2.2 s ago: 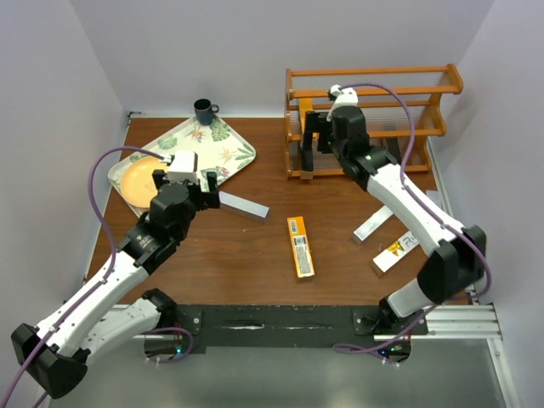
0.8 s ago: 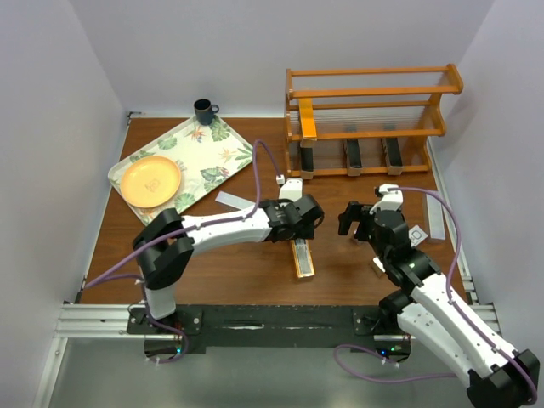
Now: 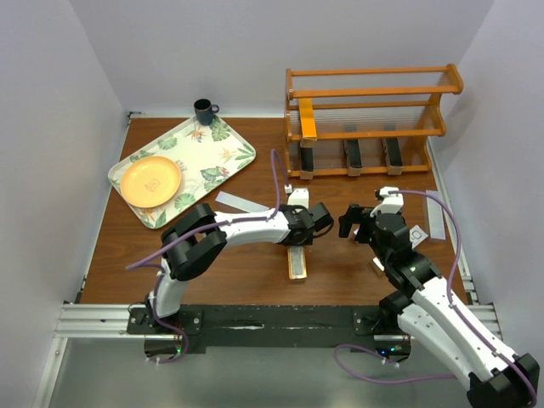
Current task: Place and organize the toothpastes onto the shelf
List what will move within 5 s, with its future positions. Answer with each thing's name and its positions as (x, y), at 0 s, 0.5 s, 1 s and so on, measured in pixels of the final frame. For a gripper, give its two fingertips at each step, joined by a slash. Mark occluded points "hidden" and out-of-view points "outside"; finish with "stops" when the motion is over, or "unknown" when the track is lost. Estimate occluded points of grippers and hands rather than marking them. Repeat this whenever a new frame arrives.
orange toothpaste box: (297, 249) (279, 231) (276, 222) (277, 217) (276, 215) (277, 214) (282, 215) (314, 195) (351, 156) (350, 126) (352, 120)
robot's left gripper: (287, 237)/(302, 237) (270, 219)/(283, 214) (268, 208)/(278, 201) (269, 205)/(277, 198) (269, 205)/(276, 197) (266, 206)/(273, 198) (243, 203)/(260, 189) (207, 176)/(238, 169) (185, 177)/(218, 176) (179, 180)/(213, 179) (180, 180)/(213, 181)
robot's right gripper: (341, 218)/(369, 219) (320, 221)/(344, 215) (295, 235)/(311, 223) (279, 243)/(297, 230) (273, 245)/(289, 234) (277, 237)/(285, 232) (284, 239)/(294, 233) (316, 217)/(328, 213) (346, 177)/(359, 176) (345, 140)/(357, 139) (348, 129)/(359, 128)

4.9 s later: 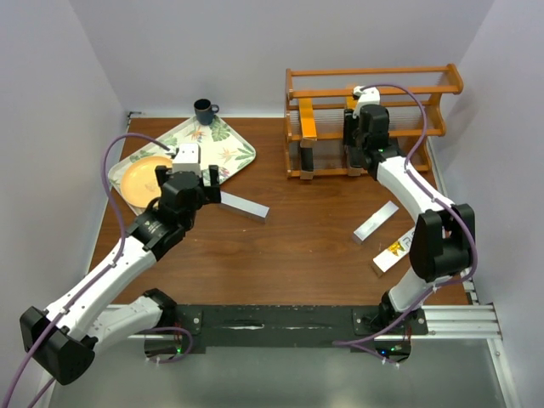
orange and silver toothpaste box: (400, 250) (400, 250) (400, 250) (400, 250) (400, 250) (400, 250) (398, 250) (395, 249) (385, 233) (332, 227) (306, 226)
robot's left gripper: (179, 180)/(213, 180) (179, 180)/(213, 181) (180, 180)/(213, 181) (178, 178)/(212, 178) (177, 177)/(210, 178) (177, 179)/(211, 181) (180, 179)/(213, 182) (185, 179)/(218, 184) (200, 180)/(230, 189) (228, 186)/(253, 199) (255, 192)/(273, 197)
robot's right gripper: (349, 129)/(360, 128) (345, 131)/(356, 129) (339, 128)/(364, 126) (357, 131)/(388, 134) (379, 194)/(408, 208) (398, 229)/(420, 251) (399, 231)/(414, 250) (398, 236)/(408, 247) (389, 218)/(399, 228) (325, 212)/(333, 214) (295, 212)/(300, 211)

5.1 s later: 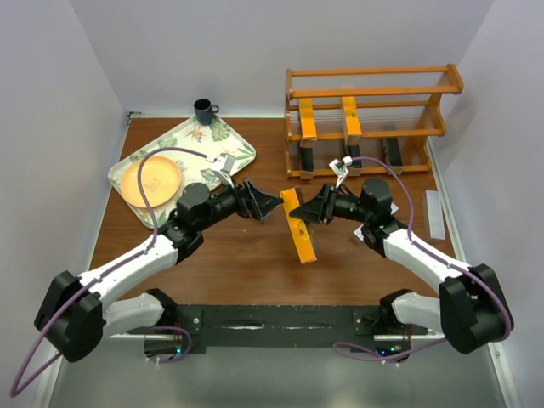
orange and silver toothpaste box: (299, 225) (294, 221) (291, 219) (290, 221) (291, 223) (289, 219) (279, 209) (275, 204) (275, 202) stops
robot's left gripper: (265, 194)/(282, 199) (274, 193)/(286, 199) (288, 197)/(294, 201) (286, 196)/(291, 196) (284, 195)/(289, 195) (282, 192)/(286, 191) (263, 183)/(268, 180) (255, 188)/(259, 180) (255, 187)/(259, 178) stops
robot's right gripper: (291, 212)/(294, 211) (286, 208)/(287, 207) (283, 205)/(282, 204) (282, 207)/(281, 207) (283, 209)/(281, 210) (284, 213)/(281, 214) (289, 215)/(298, 206) (304, 217)/(321, 200) (294, 226)/(311, 206) (278, 227)/(296, 209) (279, 217)/(289, 208)

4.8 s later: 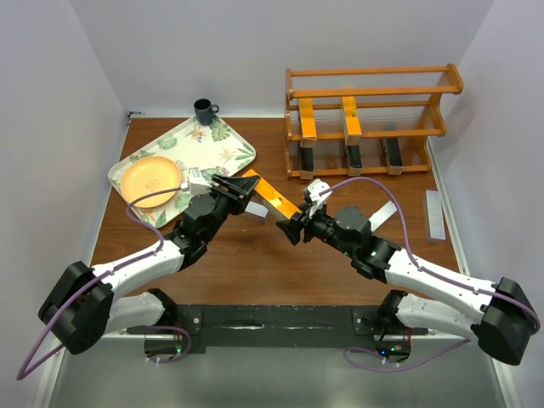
orange and silver toothpaste box: (274, 200) (276, 198) (297, 194) (355, 179) (397, 156) (399, 137) (394, 121) stops
robot's left gripper: (255, 186)/(258, 176) (255, 186)/(257, 176) (234, 186)/(245, 171) (197, 160)/(227, 154) (187, 172)/(220, 174) (178, 174)/(212, 177) stops
robot's right gripper: (277, 223)/(290, 210) (280, 216)/(289, 208) (298, 215)/(308, 208) (347, 202)/(359, 199) (391, 177)/(405, 178) (396, 151)/(408, 153) (390, 126)/(402, 126) (387, 127)/(398, 126) (389, 125)/(400, 124) (385, 126)/(404, 125) (381, 125)/(412, 124)

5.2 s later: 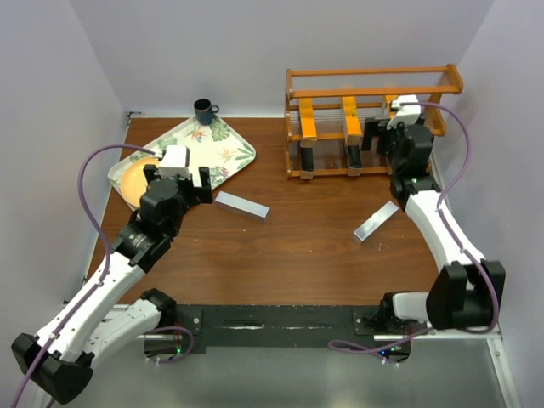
silver toothpaste box: (242, 207) (242, 207) (242, 207) (242, 207) (242, 207) (241, 209) (244, 205) (258, 178) (289, 113) (314, 82) (309, 77)
robot's right gripper: (366, 129)/(398, 126) (308, 180)/(335, 166) (265, 221)/(285, 203) (253, 221)/(270, 204) (248, 220)/(259, 206) (251, 225)/(260, 215) (256, 227)/(263, 219) (268, 200)/(276, 193) (302, 132)/(315, 127) (315, 104)/(328, 102) (307, 96)/(319, 95)

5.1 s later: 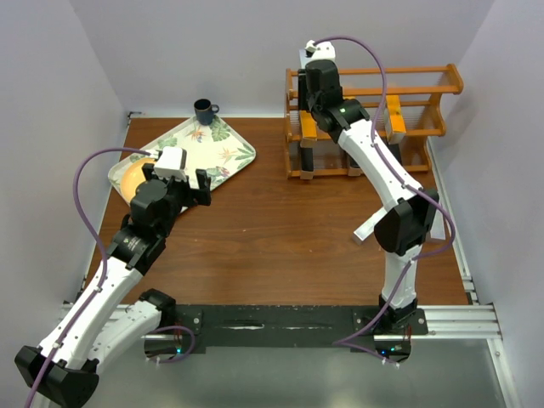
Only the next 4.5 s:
silver toothpaste box: (376, 222) (376, 222) (376, 222) (376, 222) (376, 222) (376, 222) (376, 222) (375, 222) (374, 221) (382, 201)
robot's right gripper: (307, 95)/(319, 94) (305, 93)/(318, 93) (301, 96)/(321, 96) (301, 96)/(331, 96) (337, 135)/(371, 140) (358, 211)/(386, 223) (357, 221)/(378, 234) (358, 226)/(371, 235) (360, 228)/(370, 234) (373, 219)/(385, 224)

